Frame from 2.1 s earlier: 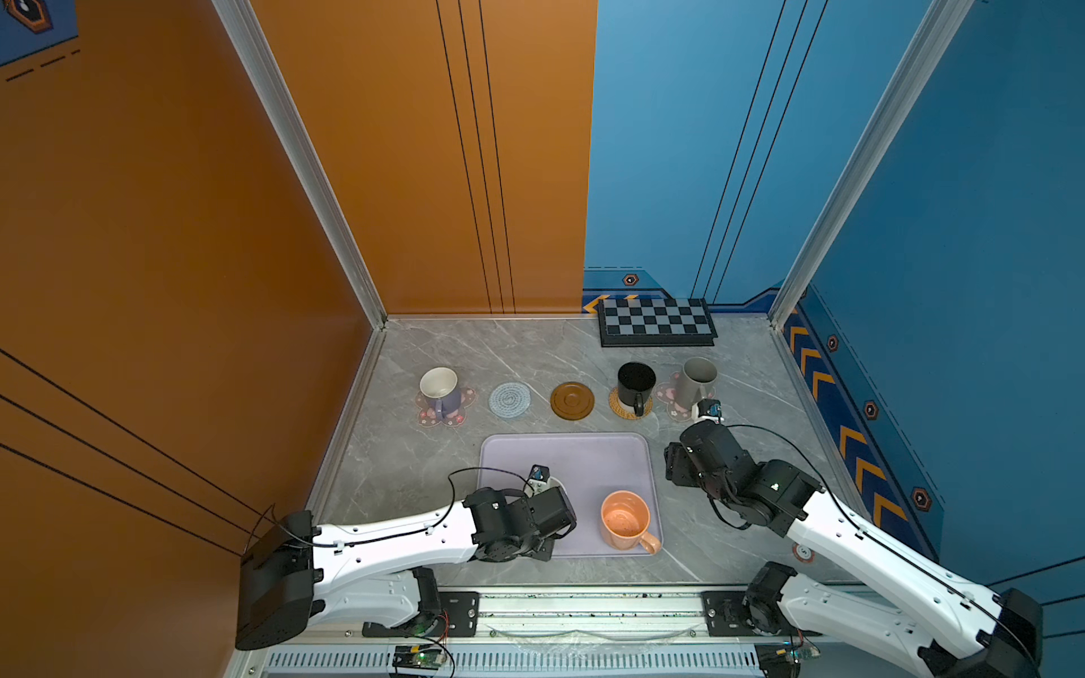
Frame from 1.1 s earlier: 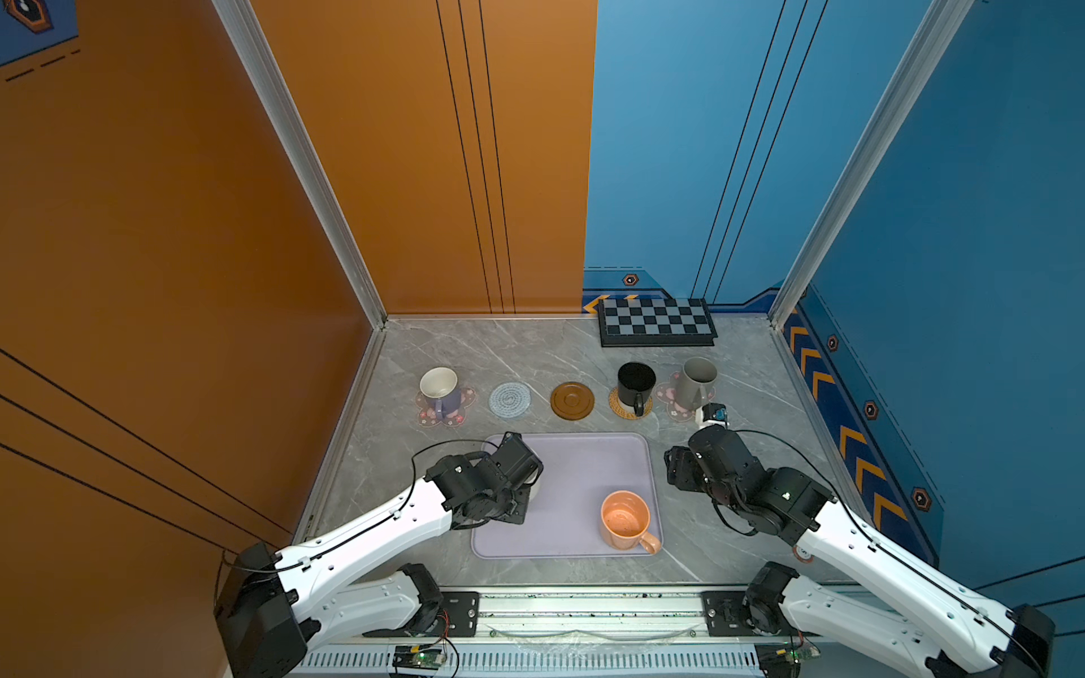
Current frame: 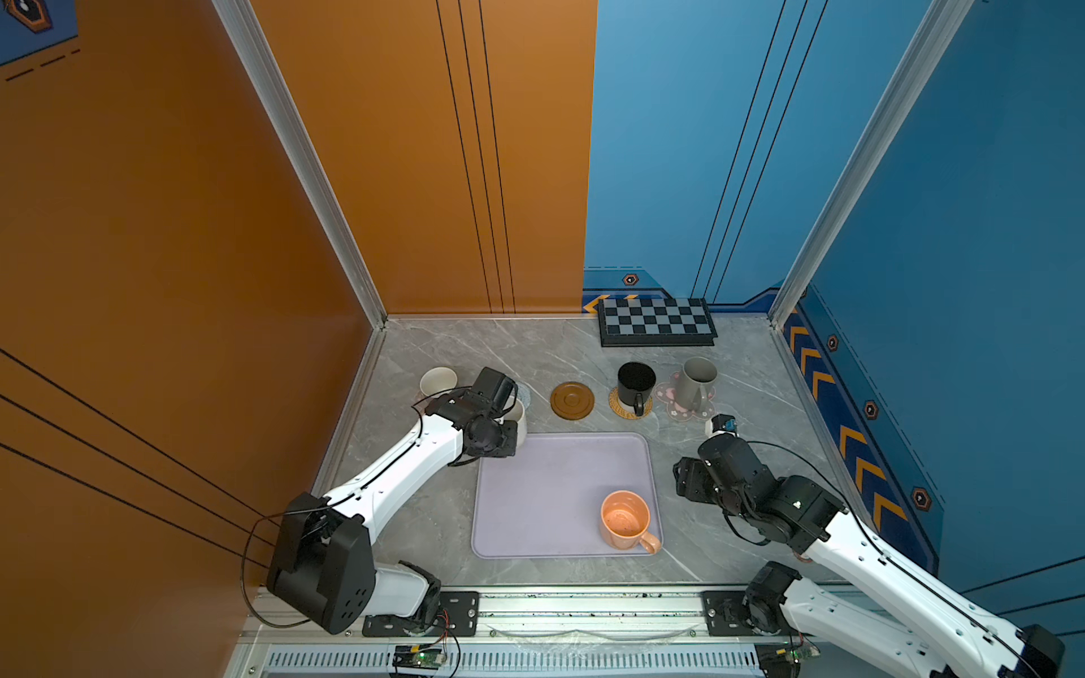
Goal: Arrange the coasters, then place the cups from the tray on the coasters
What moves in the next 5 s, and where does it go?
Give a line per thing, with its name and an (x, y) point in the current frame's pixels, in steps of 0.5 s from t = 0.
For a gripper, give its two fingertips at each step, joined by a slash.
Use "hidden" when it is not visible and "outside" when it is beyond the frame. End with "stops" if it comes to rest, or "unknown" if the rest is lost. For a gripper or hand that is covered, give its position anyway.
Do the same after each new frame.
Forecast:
white mug: (507, 419) (509, 396) stops
robot's left gripper: (498, 445)/(506, 445) (502, 418)/(509, 419) (498, 410)/(506, 410) (500, 404)/(507, 404) (502, 401)/(509, 401) (504, 401)/(511, 401) (504, 405)/(511, 405) stops
robot's right gripper: (675, 469)/(706, 474) (679, 449)/(712, 454) (680, 442)/(713, 448) (678, 440)/(711, 445) stops

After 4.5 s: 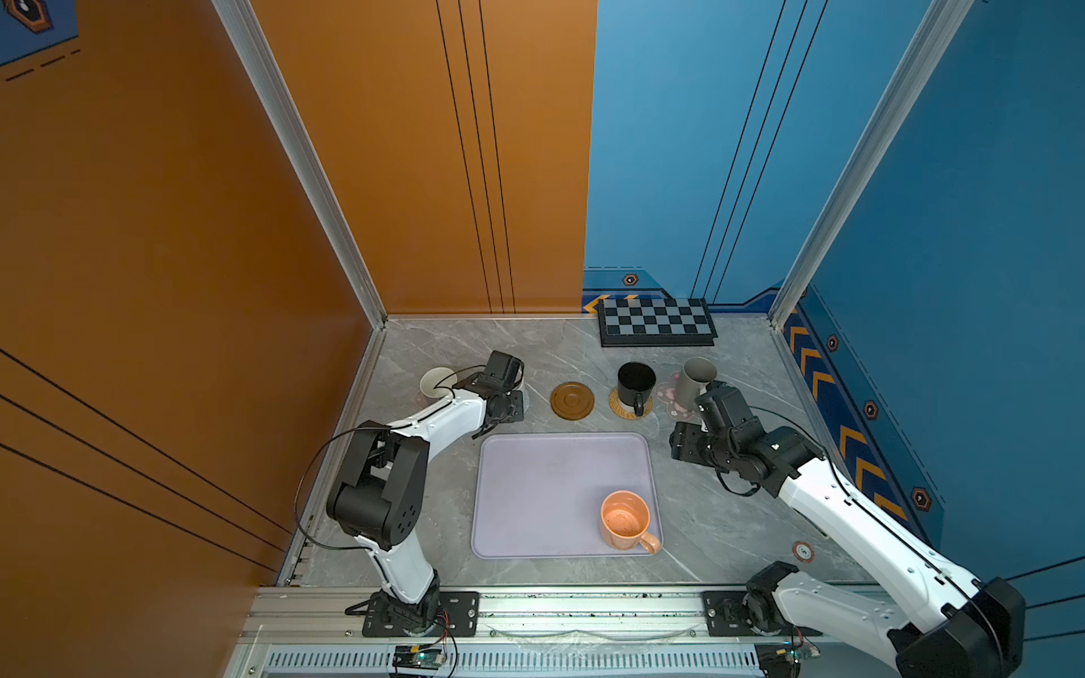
robot's left gripper: (504, 410)/(510, 410) (502, 412)/(515, 411) (503, 413)/(513, 412) (503, 412)/(510, 411) (502, 412)/(511, 412) (498, 414)/(510, 414) (489, 427)/(502, 426) (486, 430)/(500, 429) (479, 446)/(493, 446) stops
robot's right gripper: (671, 440)/(704, 446) (671, 440)/(704, 446) (671, 439)/(704, 445) (671, 438)/(705, 445) (671, 438)/(705, 445) (670, 439)/(704, 445) (670, 457)/(703, 462) (667, 473)/(700, 476) (649, 498)/(681, 492) (644, 538)/(673, 523) (643, 554)/(671, 536)

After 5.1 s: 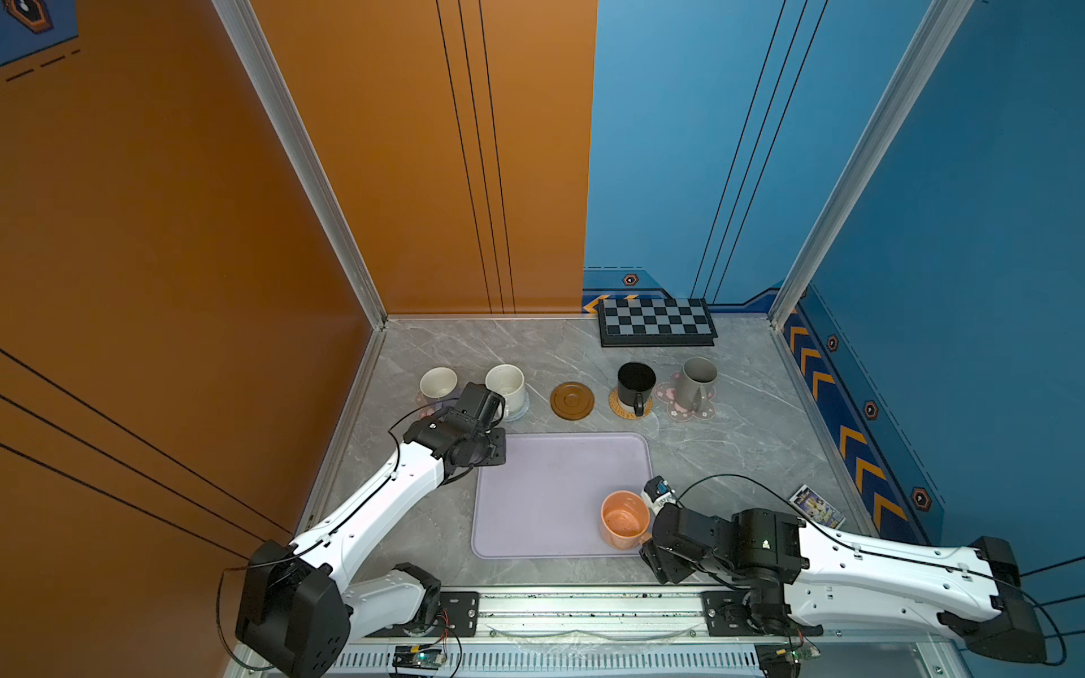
orange mug: (627, 520) (627, 520) (627, 520) (626, 520) (623, 519) (622, 517) (621, 515) (617, 510) (613, 502) (608, 481) (604, 459)
robot's left gripper: (484, 449)/(499, 449) (483, 450)/(498, 449) (482, 453)/(497, 452) (480, 457)/(495, 456) (479, 459)/(494, 457) (478, 458)/(494, 457) (478, 458)/(494, 457) (478, 462)/(494, 461) (477, 467)/(492, 465) (482, 476)/(498, 475) (490, 488)/(505, 488)
robot's right gripper: (642, 555)/(671, 537) (640, 553)/(669, 534) (629, 552)/(655, 532) (629, 553)/(648, 539) (631, 549)/(642, 540) (633, 547)/(639, 542) (632, 545)/(639, 541) (627, 541)/(633, 537) (623, 532)/(630, 527) (617, 512)/(623, 508) (615, 487)/(622, 483)

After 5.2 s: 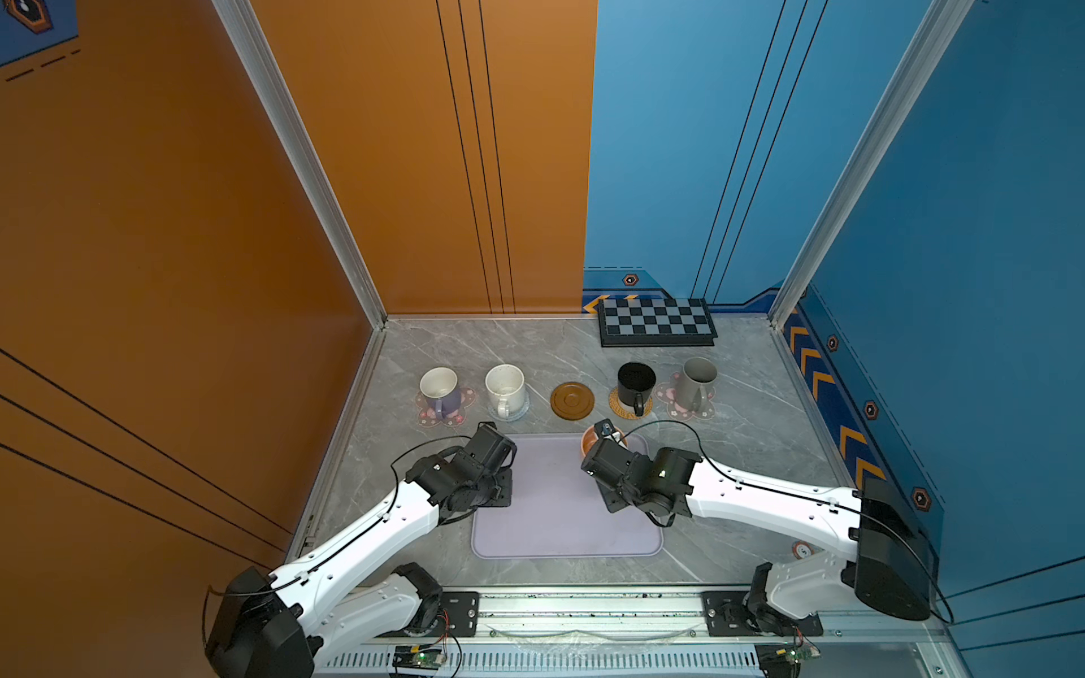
orange mug: (602, 451) (593, 433) (585, 416) (578, 402) (575, 396) stops
robot's right gripper: (611, 479)/(618, 476) (604, 460)/(611, 457) (594, 442)/(601, 439) (587, 423)/(594, 421) (580, 414)/(587, 412) stops

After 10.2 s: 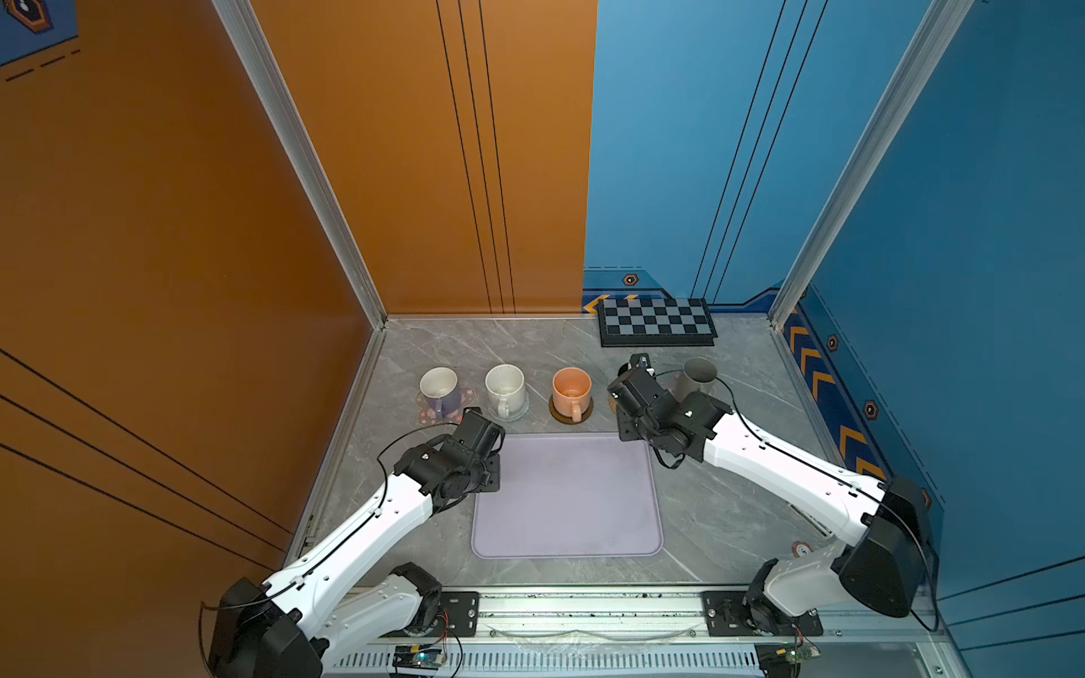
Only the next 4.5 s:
robot's left gripper: (474, 472)/(492, 471) (467, 453)/(499, 453) (444, 440)/(489, 440) (400, 439)/(446, 435) (378, 451)/(424, 438) (396, 438)/(440, 429) (416, 422)/(458, 417) (420, 415)/(461, 411) stops
robot's right gripper: (624, 414)/(645, 411) (665, 429)/(696, 427) (695, 426)/(744, 432) (703, 425)/(750, 432) (712, 421)/(759, 429) (722, 412)/(767, 423) (723, 404)/(766, 415) (726, 400)/(767, 411) (708, 408)/(748, 413) (705, 403)/(746, 407)

